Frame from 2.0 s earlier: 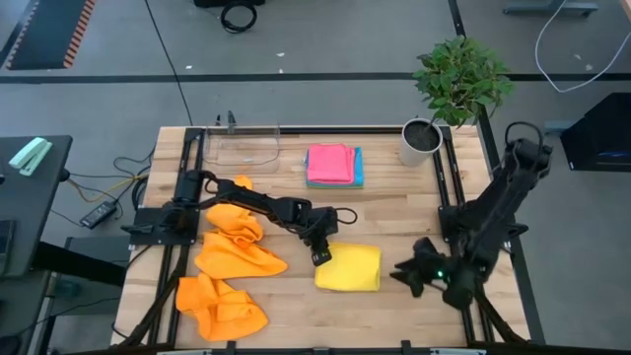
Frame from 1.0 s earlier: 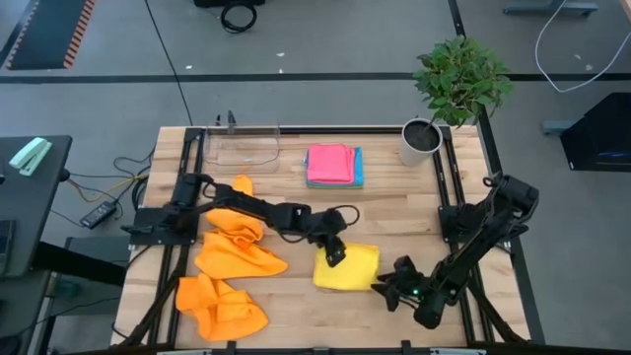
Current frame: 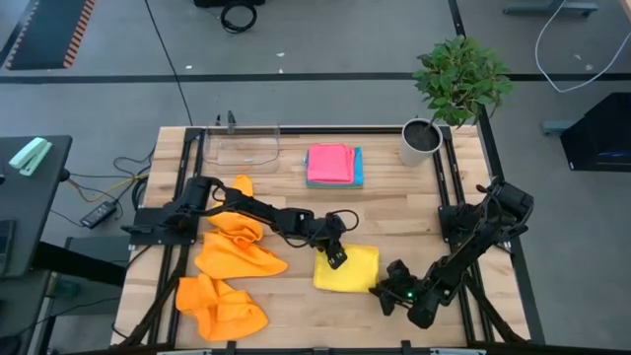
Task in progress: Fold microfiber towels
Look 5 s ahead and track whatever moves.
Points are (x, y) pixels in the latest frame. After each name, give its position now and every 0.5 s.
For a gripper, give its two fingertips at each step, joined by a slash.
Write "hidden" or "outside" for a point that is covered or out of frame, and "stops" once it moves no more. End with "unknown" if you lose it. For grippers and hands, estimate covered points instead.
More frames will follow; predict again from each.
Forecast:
yellow towel: (346, 268) (347, 269) (347, 269) (347, 269) (347, 268) (346, 266) (346, 265) (346, 265) (346, 264) (348, 261) (344, 245)
robot's left gripper: (342, 250)/(342, 250) (341, 249)/(341, 249) (342, 249)/(343, 251) (347, 248)/(348, 248) (323, 277)/(324, 277) (321, 273)/(321, 273) (304, 248)/(309, 254) (308, 246)/(318, 253) (315, 246)/(324, 253) (320, 248)/(321, 248) (324, 237)/(324, 237)
robot's right gripper: (369, 289)/(371, 287) (373, 296)/(373, 295) (377, 290)/(382, 285) (381, 261)/(382, 260) (374, 254)/(374, 254) (373, 251)/(373, 251) (378, 254)/(381, 252) (377, 266)/(387, 261) (368, 260)/(377, 256) (370, 253)/(370, 253) (364, 242)/(364, 242)

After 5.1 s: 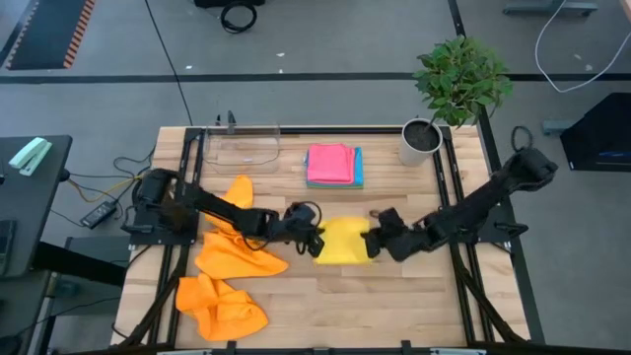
yellow towel: (343, 241) (338, 190) (331, 163) (331, 162) (332, 161) stops
robot's left gripper: (324, 229)/(324, 230) (314, 178)/(315, 178) (304, 147)/(304, 147) (309, 149)/(309, 149) (310, 151)/(313, 153) (317, 152)/(322, 159) (317, 168)/(320, 172) (319, 176)/(323, 181) (320, 142)/(322, 145) (317, 145)/(317, 146) (301, 154)/(303, 157)
robot's right gripper: (362, 234)/(362, 234) (359, 183)/(359, 183) (352, 156)/(353, 156) (354, 158)/(354, 158) (358, 158)/(359, 158) (356, 156)/(359, 155) (357, 149)/(366, 146) (361, 154)/(361, 154) (355, 155)/(355, 155) (346, 177)/(346, 177) (341, 221)/(342, 221)

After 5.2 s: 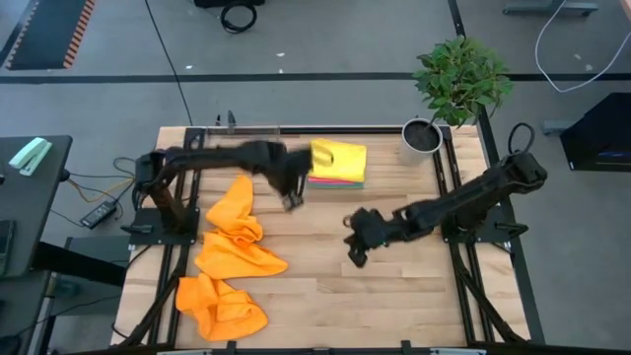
orange towel: (237, 254) (237, 254) (237, 254) (256, 252) (310, 246) (331, 246) (320, 250) (315, 252) (314, 252) (315, 250) (321, 235)
robot's left gripper: (289, 186)/(291, 190) (250, 261)/(252, 265) (230, 267)/(231, 282) (240, 260)/(240, 264) (322, 240)/(322, 241) (298, 261)/(300, 262) (282, 244)/(287, 249) (303, 222)/(305, 228) (312, 204)/(312, 214) (314, 210)/(314, 213) (318, 204)/(318, 204)
robot's right gripper: (345, 241)/(345, 240) (354, 268)/(354, 268) (350, 258)/(350, 257) (350, 254)/(350, 253) (380, 233)/(381, 232) (380, 242)/(381, 241) (352, 242)/(357, 237) (344, 231)/(352, 226) (339, 231)/(345, 228) (346, 230)/(346, 230) (365, 223)/(365, 223)

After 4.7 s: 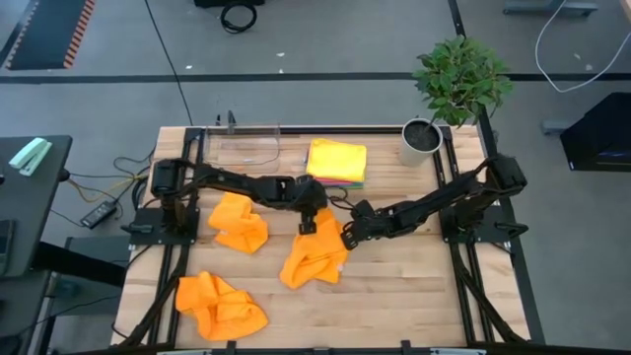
orange towel: (315, 249) (325, 225) (334, 200) (340, 199) (334, 272) (338, 269) (339, 266) (339, 263) stops
robot's left gripper: (319, 209)/(319, 210) (301, 201)/(301, 202) (273, 167)/(273, 168) (276, 206)/(276, 206) (267, 283)/(267, 283) (278, 276)/(278, 276) (280, 255)/(280, 255) (279, 253)/(279, 253) (281, 248)/(281, 248) (277, 246)/(281, 252) (287, 252)/(288, 253)
robot's right gripper: (348, 230)/(349, 229) (383, 212)/(383, 212) (400, 173)/(400, 173) (406, 217)/(406, 217) (402, 306)/(402, 306) (403, 279)/(403, 278) (396, 245)/(396, 245) (397, 238)/(397, 237) (398, 233)/(398, 233) (394, 233)/(401, 227) (394, 265)/(395, 265)

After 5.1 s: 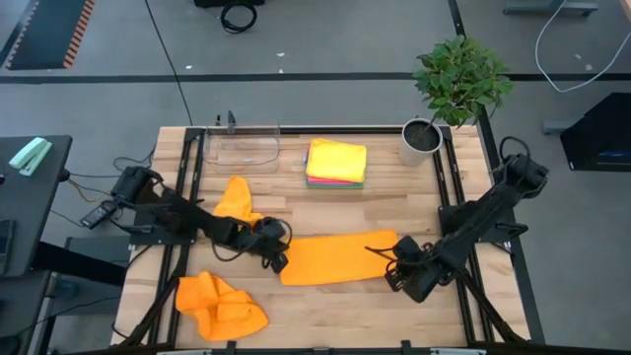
orange towel: (340, 258) (345, 258) (347, 257) (346, 259) (340, 266) (341, 267) (348, 268) stops
robot's left gripper: (288, 247)/(289, 248) (291, 264)/(292, 264) (305, 271)/(305, 272) (296, 264)/(296, 265) (309, 303)/(309, 304) (291, 290)/(289, 294) (303, 306)/(300, 311) (317, 319)/(311, 326) (329, 316)/(321, 326) (326, 317)/(321, 324) (323, 320)/(322, 322)
robot's right gripper: (396, 267)/(397, 267) (407, 244)/(407, 244) (380, 241)/(380, 241) (361, 276)/(361, 276) (373, 263)/(373, 263) (331, 309)/(331, 309) (347, 319)/(347, 319) (369, 318)/(369, 317) (365, 340)/(364, 332) (366, 342)/(363, 326) (366, 339)/(362, 325)

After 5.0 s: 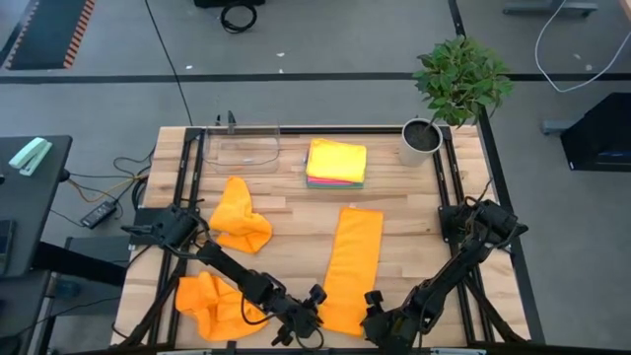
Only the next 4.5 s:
orange towel: (351, 271) (351, 271) (352, 271) (356, 265) (346, 279) (337, 281) (339, 277) (340, 274) stops
robot's left gripper: (323, 320)/(322, 322) (323, 319)/(322, 321) (322, 320)/(322, 321) (328, 301)/(328, 302) (319, 328)/(319, 328) (322, 273)/(322, 274) (326, 251)/(326, 251) (326, 237)/(329, 245) (331, 249)/(331, 249) (325, 260)/(325, 260)
robot's right gripper: (366, 339)/(362, 325) (362, 340)/(360, 333) (365, 338)/(364, 336) (371, 321)/(371, 321) (375, 325)/(375, 325) (364, 274)/(364, 274) (364, 251)/(364, 251) (360, 245)/(364, 242) (356, 267)/(357, 266) (365, 271)/(365, 271)

